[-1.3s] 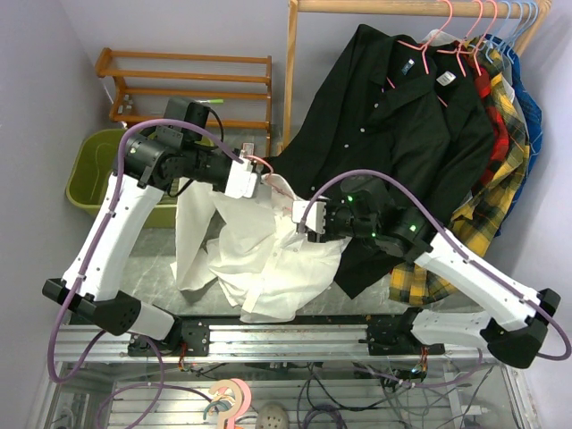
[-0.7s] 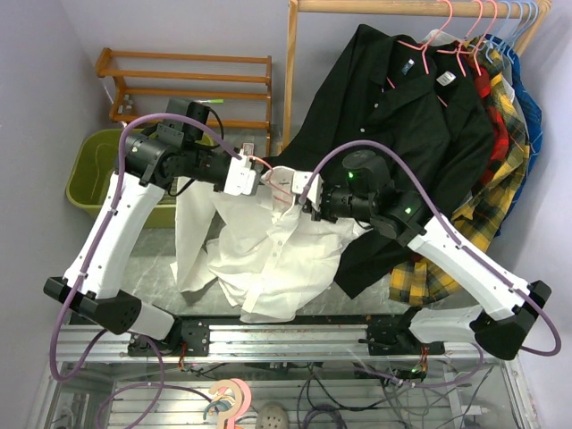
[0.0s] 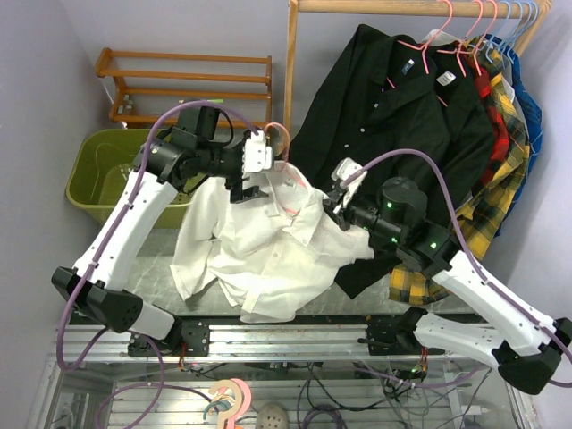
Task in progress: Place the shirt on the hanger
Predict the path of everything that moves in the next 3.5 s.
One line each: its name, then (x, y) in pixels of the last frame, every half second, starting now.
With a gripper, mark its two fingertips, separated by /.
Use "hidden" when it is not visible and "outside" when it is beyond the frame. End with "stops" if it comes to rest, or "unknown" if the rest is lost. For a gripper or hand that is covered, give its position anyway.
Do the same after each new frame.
white shirt: (268, 245) (277, 248) (293, 220) (317, 170) (326, 149) (322, 155) stops
pink hanger: (287, 173) (309, 182) (348, 136) (372, 59) (374, 31) (367, 40) (365, 47) (365, 47)
robot's left gripper: (267, 156)/(266, 192) (205, 132)/(222, 164) (168, 117)/(200, 139) (167, 133)/(200, 153) (171, 136)/(202, 156) (170, 140)/(201, 159) (161, 145)/(193, 161) (137, 153)/(170, 162)
robot's right gripper: (314, 200)/(316, 199) (332, 218)/(334, 217) (354, 178)/(356, 177) (384, 104)/(386, 104) (383, 77)/(385, 77) (372, 84)/(375, 84) (386, 110)/(427, 112) (288, 178)/(321, 179)

